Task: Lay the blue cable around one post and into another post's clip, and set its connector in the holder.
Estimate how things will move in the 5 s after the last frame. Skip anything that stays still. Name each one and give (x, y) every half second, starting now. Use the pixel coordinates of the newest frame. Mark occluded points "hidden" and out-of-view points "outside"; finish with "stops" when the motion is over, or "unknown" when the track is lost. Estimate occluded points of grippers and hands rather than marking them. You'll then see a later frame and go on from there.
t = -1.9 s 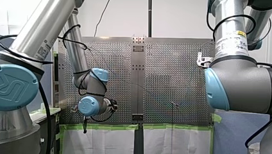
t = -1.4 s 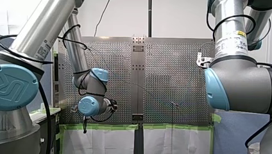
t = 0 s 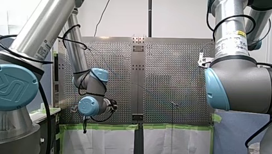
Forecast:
robot's right gripper: (206, 65) (205, 65) (205, 65) (203, 65) (202, 65) (201, 65) (200, 65) (199, 65) (196, 65) (196, 67) (195, 68)

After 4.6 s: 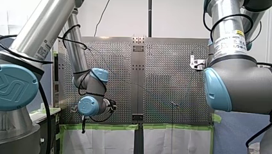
robot's left gripper: (114, 106) (114, 106) (113, 106) (113, 106) (113, 106) (113, 107) (113, 107) (115, 104) (119, 93) (117, 87) (113, 90)
robot's right gripper: (196, 67) (196, 68) (197, 70) (196, 70) (196, 69) (196, 68) (194, 66) (186, 68) (177, 75) (169, 77) (162, 82)

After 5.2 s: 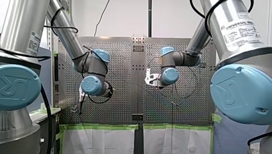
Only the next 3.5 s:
robot's right gripper: (159, 84) (148, 87) (147, 91) stops

